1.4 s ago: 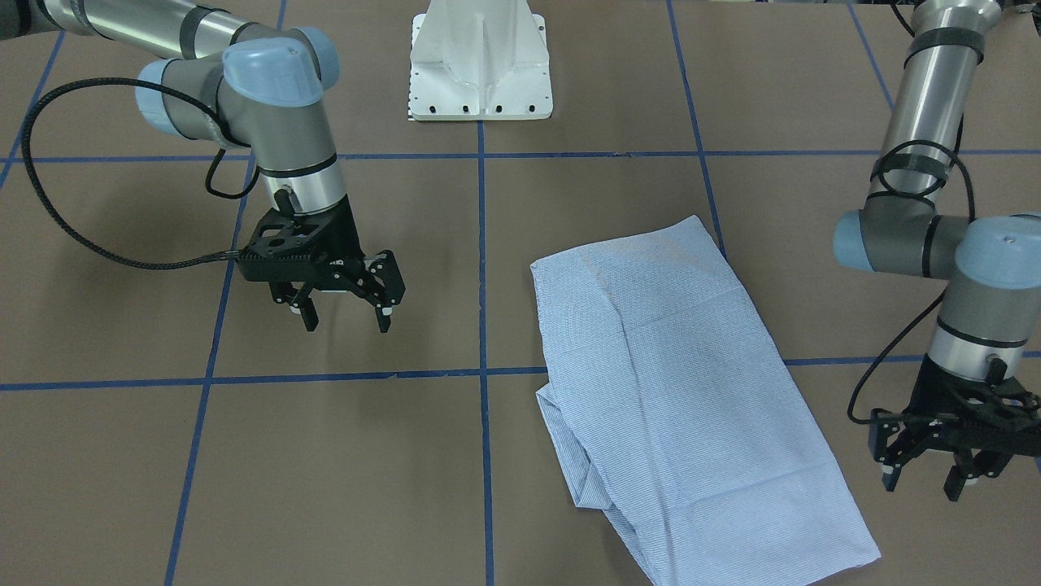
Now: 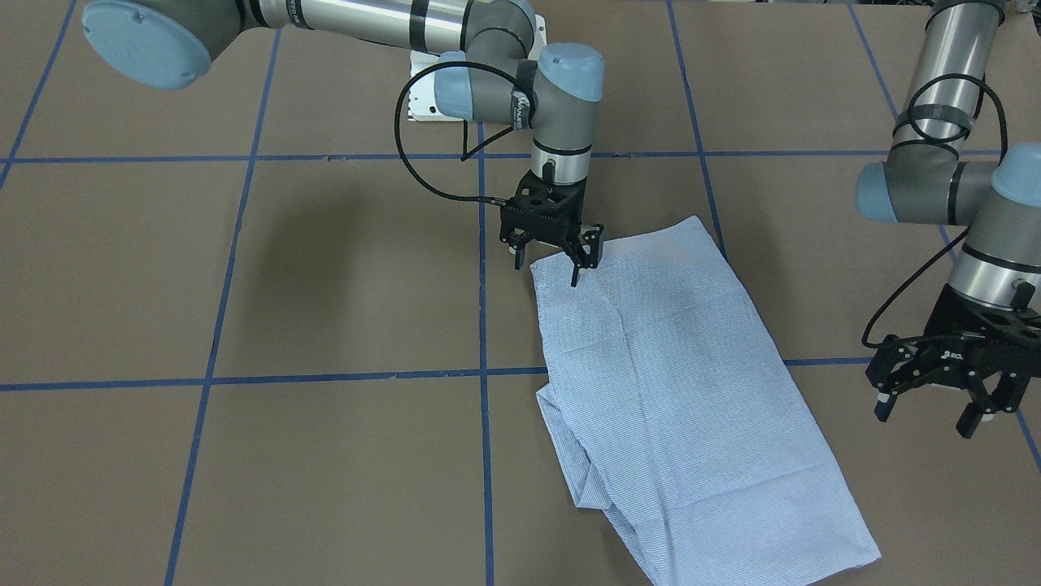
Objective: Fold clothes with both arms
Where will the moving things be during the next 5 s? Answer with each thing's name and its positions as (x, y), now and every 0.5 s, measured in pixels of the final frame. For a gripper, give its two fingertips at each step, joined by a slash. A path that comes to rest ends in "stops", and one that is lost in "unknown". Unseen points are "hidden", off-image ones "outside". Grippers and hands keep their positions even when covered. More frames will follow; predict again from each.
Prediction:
light blue striped shirt: (688, 413) (688, 413) (688, 413) (688, 413) (688, 413) (684, 416) (651, 405) (617, 391) (602, 378) (586, 365) (584, 363)
robot's left gripper: (958, 433)/(881, 417) (942, 426)/(869, 410) (942, 425)/(869, 410) (942, 425)/(869, 410) (941, 424)/(869, 409) (938, 422)/(865, 406) (917, 412)/(847, 393) (867, 364)/(805, 343) (758, 252)/(712, 234) (660, 207)/(626, 205) (582, 182)/(558, 191)
robot's right gripper: (571, 282)/(522, 268) (564, 289)/(523, 277) (567, 284)/(528, 273) (564, 280)/(536, 273) (560, 277)/(548, 274) (555, 280)/(553, 280) (524, 284)/(522, 283) (461, 255)/(460, 255) (448, 223)/(446, 223) stops

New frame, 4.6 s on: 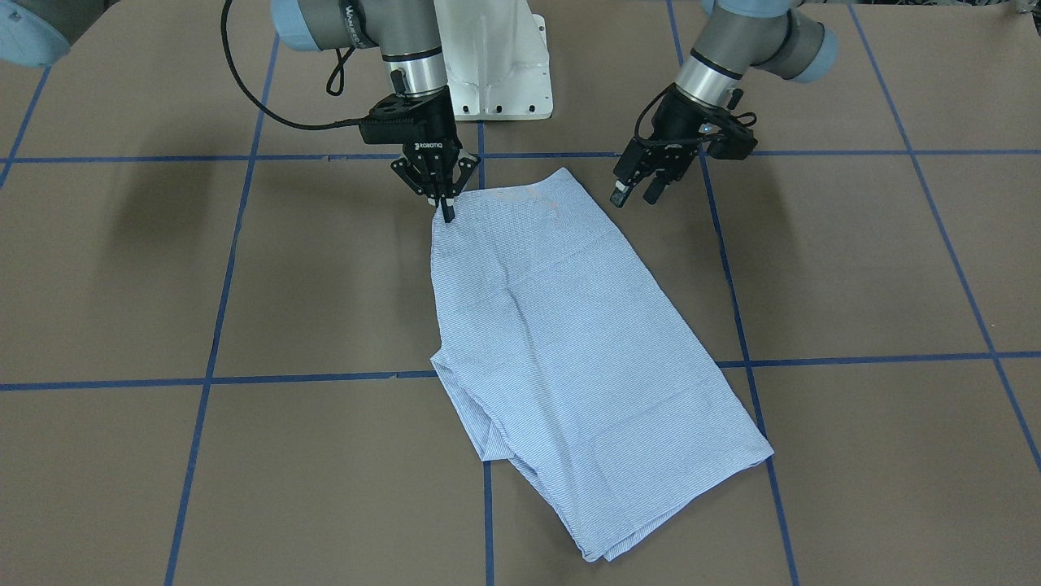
light blue striped shirt: (584, 363) (584, 363) (584, 363) (584, 363) (584, 363) (563, 332) (548, 305) (537, 280) (526, 256) (541, 282) (557, 309)
robot's left gripper: (649, 203)/(616, 204) (579, 179)/(554, 188) (576, 176)/(551, 185) (575, 177)/(553, 185) (564, 180)/(560, 181) (545, 150)/(545, 150) (536, 95)/(536, 95) (542, 80)/(542, 80) (577, 106)/(576, 106) (640, 194)/(640, 194) (667, 298)/(667, 298)
robot's right gripper: (448, 221)/(447, 221) (448, 222)/(447, 221) (448, 222)/(446, 222) (448, 222)/(446, 222) (447, 222)/(445, 222) (426, 218)/(424, 218) (407, 137)/(405, 137) (433, 95)/(431, 96) (445, 145)/(444, 145) (482, 232)/(480, 232) (526, 344)/(523, 344)

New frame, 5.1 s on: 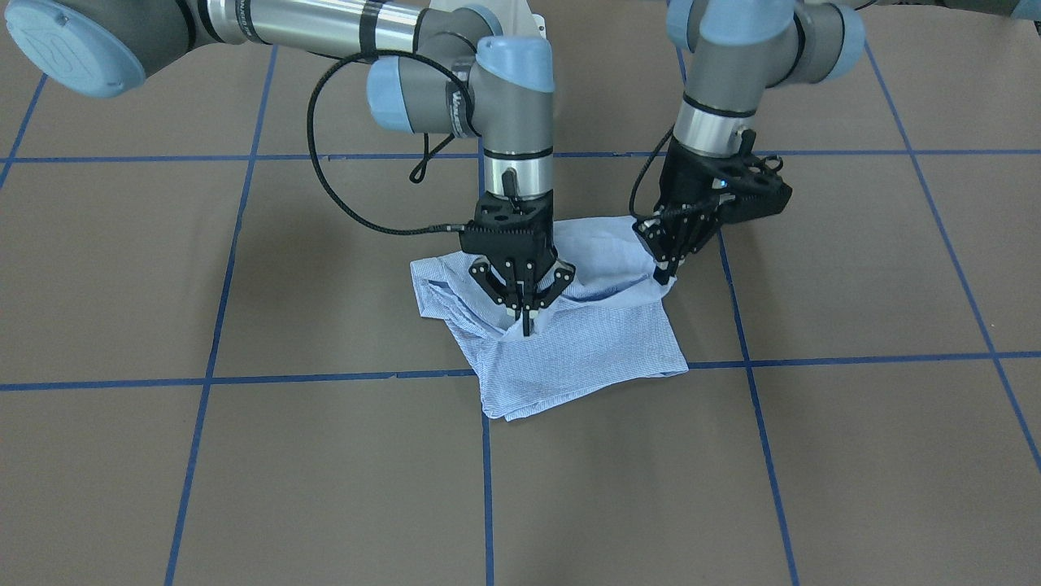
light blue striped shirt: (561, 316) (562, 324) (563, 330) (564, 335) stops
robot's left gripper: (675, 320)/(675, 320) (684, 369)/(683, 369) (683, 375)/(682, 376) (701, 374)/(671, 378) (753, 359)/(689, 353) (839, 322)/(770, 308) (1003, 261)/(922, 241) outside outside outside outside
robot's right gripper: (523, 358)/(521, 358) (506, 383)/(504, 383) (507, 388)/(505, 388) (546, 398)/(514, 395) (578, 385)/(510, 382) (469, 340)/(394, 342) (193, 288)/(102, 305) outside outside outside outside

